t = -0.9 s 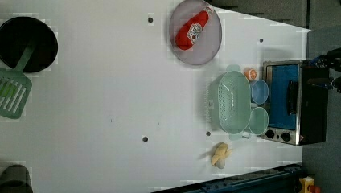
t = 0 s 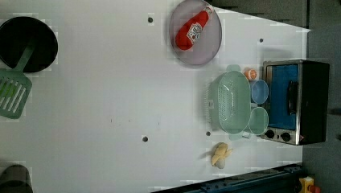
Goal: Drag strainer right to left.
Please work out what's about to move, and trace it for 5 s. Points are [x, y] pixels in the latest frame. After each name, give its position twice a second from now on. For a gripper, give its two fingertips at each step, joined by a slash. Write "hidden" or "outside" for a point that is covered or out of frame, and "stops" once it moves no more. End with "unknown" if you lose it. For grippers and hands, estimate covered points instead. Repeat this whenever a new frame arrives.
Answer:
green oval strainer: [230, 102] [230, 102] [230, 102] [225, 108] [220, 112] [214, 109] [202, 110] [186, 111] [170, 112] [153, 112] [137, 113]
black robot gripper: [329, 112]/[336, 138] [262, 108]/[271, 131] [233, 95]/[238, 118] [219, 96]/[221, 117] [203, 102]/[205, 122] [200, 97]/[202, 120] [189, 98]/[192, 121] [172, 97]/[175, 122] [153, 96]/[155, 122] [132, 97]/[136, 124] [111, 98]/[117, 126]

